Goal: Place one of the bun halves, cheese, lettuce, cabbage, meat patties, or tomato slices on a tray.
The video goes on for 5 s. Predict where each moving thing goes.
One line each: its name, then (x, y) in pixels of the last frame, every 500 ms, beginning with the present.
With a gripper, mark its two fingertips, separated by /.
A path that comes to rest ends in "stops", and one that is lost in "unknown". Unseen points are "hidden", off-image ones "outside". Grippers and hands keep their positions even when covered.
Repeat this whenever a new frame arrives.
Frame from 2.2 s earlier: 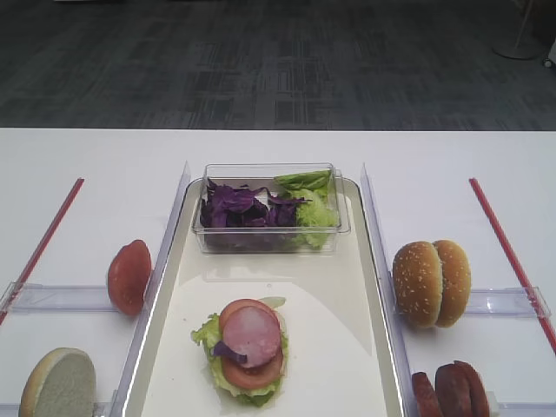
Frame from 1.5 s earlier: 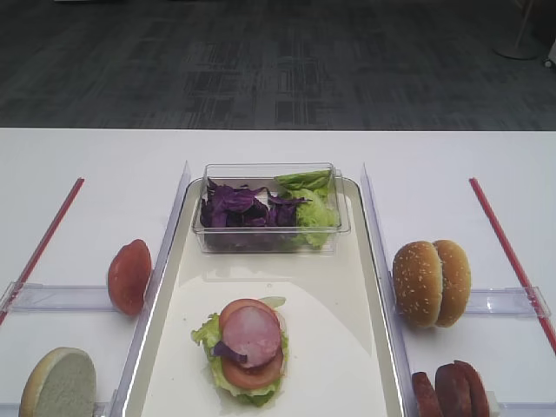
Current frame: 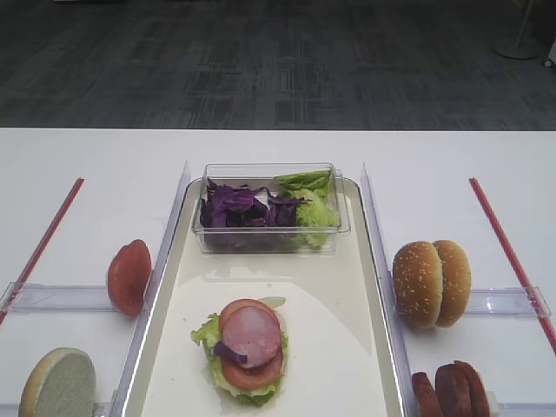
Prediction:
robot's left gripper: outside outside outside outside outside outside outside/(36, 195) (89, 136)/(131, 147) (150, 123)/(187, 131) (202, 124)/(233, 137) (223, 164)/(252, 178)

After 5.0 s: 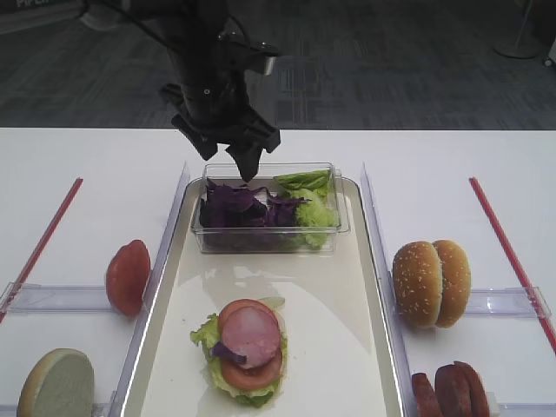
purple cabbage piece: (235, 200) (235, 200) (235, 202) (240, 189) (244, 176) (239, 177) (222, 197) (224, 242) (230, 291) (236, 339) (238, 342)
robot's left gripper: (223, 164)/(252, 178) (230, 197)/(258, 211) (235, 207)/(258, 218) (241, 209)/(250, 213) (252, 179)/(258, 182) (248, 178)/(254, 181) (217, 197)/(223, 200) (196, 261)/(203, 266) (237, 315)/(244, 321) (238, 336)/(245, 343) (238, 332)/(244, 338)

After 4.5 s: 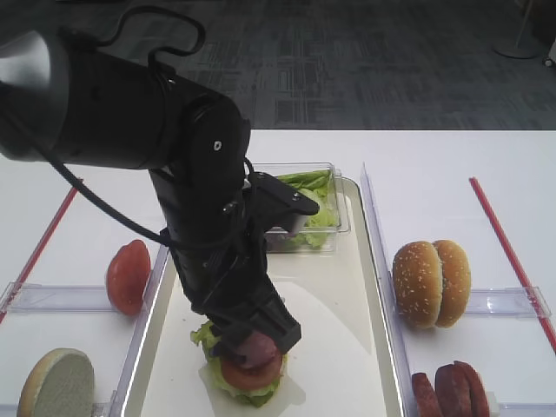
robot's left gripper: (238, 336)/(245, 343) (238, 332)/(244, 338) (240, 339)/(247, 346) (236, 342)/(254, 360) (238, 324)/(258, 345) (234, 308)/(269, 344) (186, 234)/(226, 256) (41, 156)/(90, 162) outside outside outside

